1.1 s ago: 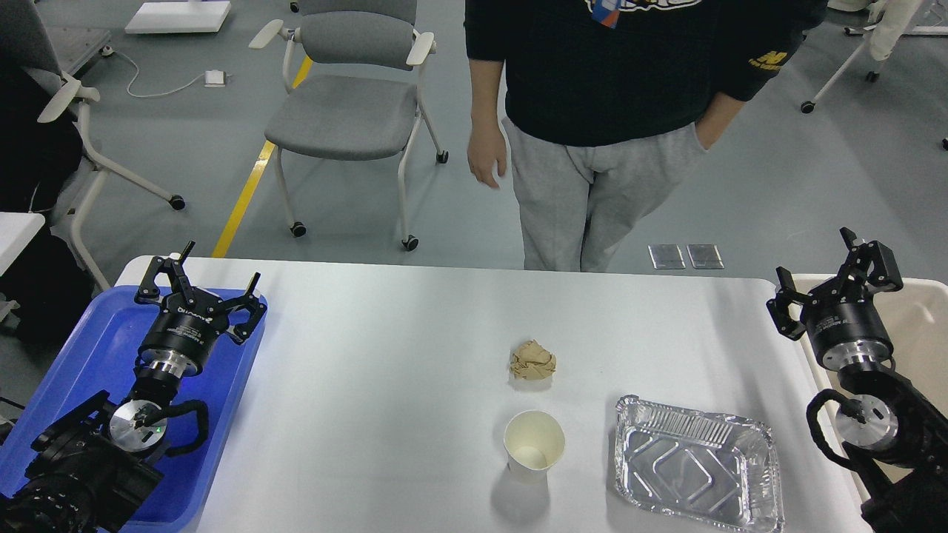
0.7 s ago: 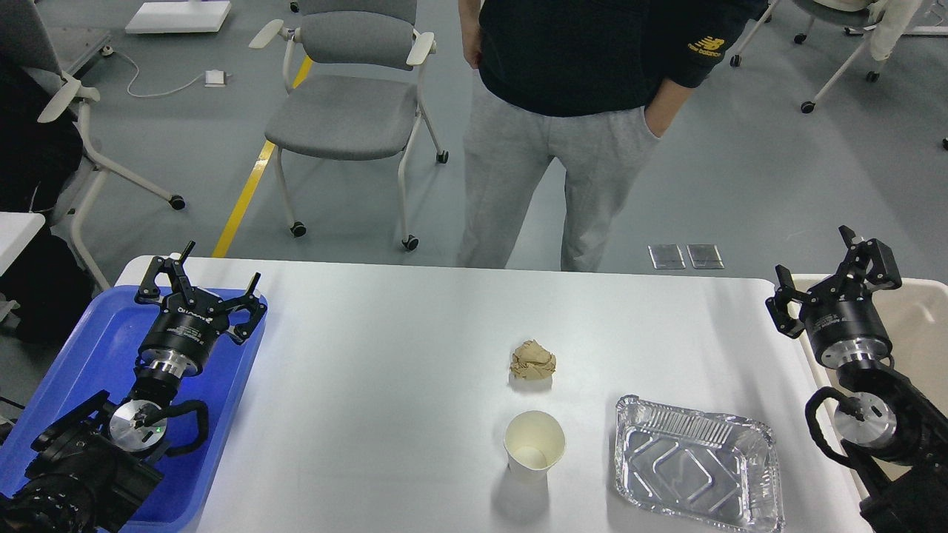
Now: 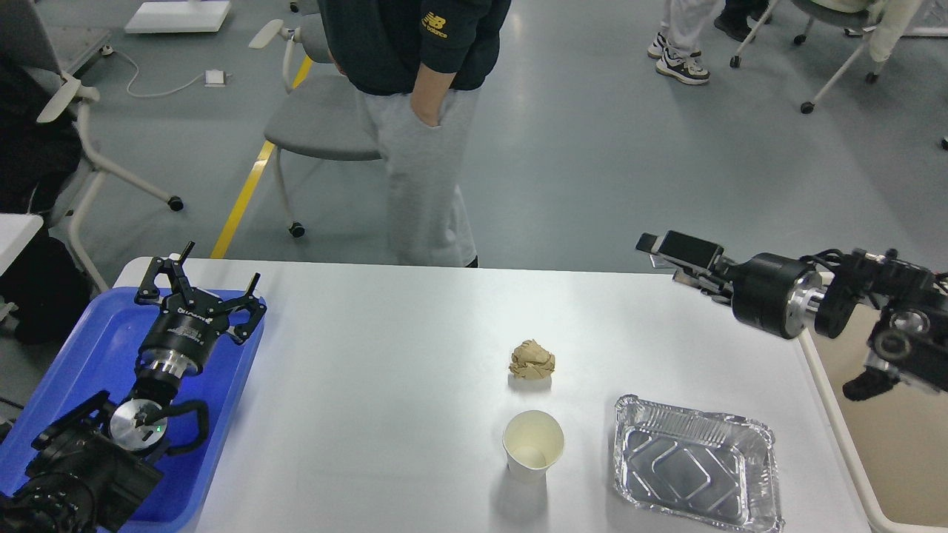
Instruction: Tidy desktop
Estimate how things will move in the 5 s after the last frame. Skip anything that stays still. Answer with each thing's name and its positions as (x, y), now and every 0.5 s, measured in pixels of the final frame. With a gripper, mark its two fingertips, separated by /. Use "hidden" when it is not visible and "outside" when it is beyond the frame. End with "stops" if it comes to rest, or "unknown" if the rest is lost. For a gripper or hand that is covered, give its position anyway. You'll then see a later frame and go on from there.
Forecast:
white paper cup: (533, 446) (533, 446) (533, 446) (533, 446) (533, 438) (556, 365) (605, 273) (731, 215) (904, 233) (924, 335) (923, 381)
robot's right gripper: (644, 223)/(673, 255) (518, 380)/(559, 344) (516, 427)/(530, 407) (524, 420)/(524, 420) (525, 415)/(525, 415) (548, 338)/(548, 338) (576, 262)/(576, 262) (749, 163)/(749, 163) outside outside outside

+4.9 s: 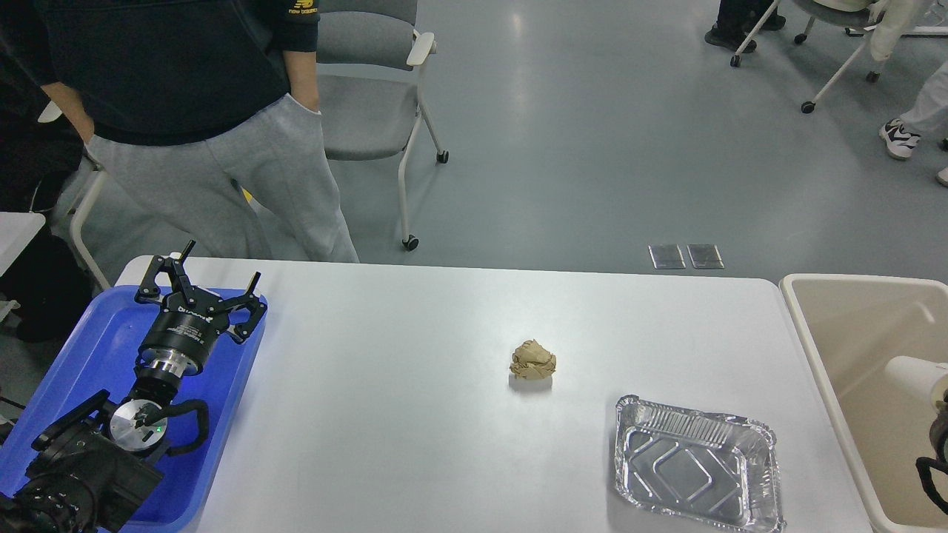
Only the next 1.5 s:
robot's right gripper: outside outside (910, 252)/(859, 295) (789, 200)/(735, 235)

